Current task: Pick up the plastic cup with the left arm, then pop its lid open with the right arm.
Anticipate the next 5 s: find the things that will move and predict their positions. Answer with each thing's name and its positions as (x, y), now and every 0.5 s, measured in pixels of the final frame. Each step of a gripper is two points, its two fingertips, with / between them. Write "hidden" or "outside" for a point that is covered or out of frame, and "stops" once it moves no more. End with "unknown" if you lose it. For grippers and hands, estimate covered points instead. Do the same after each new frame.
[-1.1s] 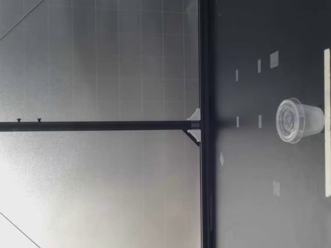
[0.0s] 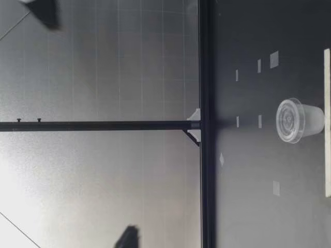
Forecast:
clear plastic cup with lid: (299, 121) (299, 121) (299, 121) (299, 121) (299, 121) (302, 117) (290, 118) (265, 122) (231, 128) (156, 143) (114, 152)
left gripper: (136, 227)/(130, 226) (229, 188)/(218, 183) (282, 168)/(264, 167) (307, 153)/(287, 153) (320, 137)/(299, 141) (323, 128)/(301, 132) (309, 125)/(288, 128) (285, 124)/(265, 125) (252, 125)/(233, 125) (176, 136)/(161, 136) (133, 141)/(121, 143)
right gripper: (55, 28)/(53, 26) (179, 84)/(176, 83) (229, 98)/(224, 97) (258, 107)/(253, 107) (277, 110)/(273, 110) (292, 105)/(287, 104) (280, 96)/(274, 96) (248, 88)/(242, 87) (206, 86)/(205, 86) (117, 105)/(151, 113) (45, 103)/(79, 110)

